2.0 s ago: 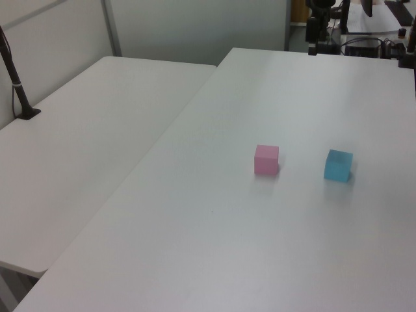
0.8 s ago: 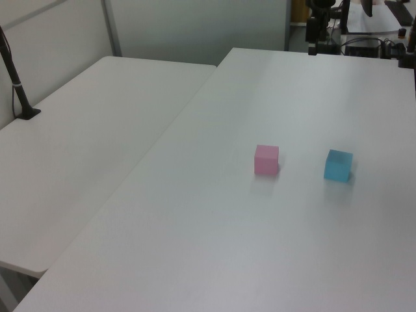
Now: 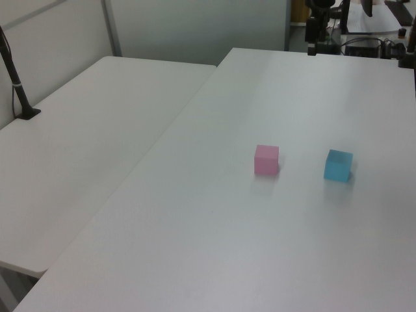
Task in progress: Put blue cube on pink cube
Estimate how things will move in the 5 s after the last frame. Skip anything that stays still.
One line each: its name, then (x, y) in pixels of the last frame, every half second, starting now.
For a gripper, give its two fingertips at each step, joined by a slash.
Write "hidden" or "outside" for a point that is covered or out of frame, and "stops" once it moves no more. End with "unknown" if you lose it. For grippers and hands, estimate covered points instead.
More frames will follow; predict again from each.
blue cube: (339, 166) (339, 166) (339, 166) (339, 166) (339, 166) (339, 166) (339, 166) (338, 166) (336, 165) (329, 147) (317, 114)
gripper: (320, 42)/(312, 55) (313, 55)/(306, 68) (327, 61)/(322, 75) (351, 83)/(348, 98) (352, 118)/(349, 135) (346, 136)/(342, 153) (341, 144)/(336, 161) (345, 156)/(340, 173) (344, 164)/(340, 175) (337, 149)/(334, 160) (323, 116)/(319, 126)

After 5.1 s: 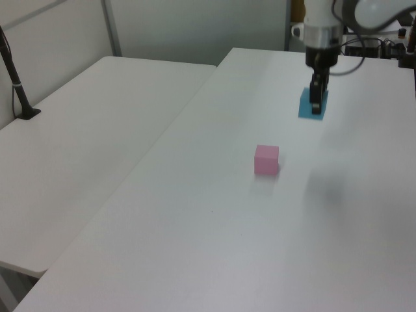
blue cube: (313, 104) (308, 82) (285, 95) (272, 114) (268, 127) (265, 137) (266, 141) stops
gripper: (320, 104)/(317, 114) (316, 82)/(313, 91) (289, 96)/(285, 105) (279, 114)/(276, 124) (275, 128)/(272, 138) (272, 136)/(269, 147) (273, 139)/(270, 150) (274, 138)/(271, 152) (275, 136)/(271, 152) (276, 115)/(271, 132) (303, 62)/(295, 76)

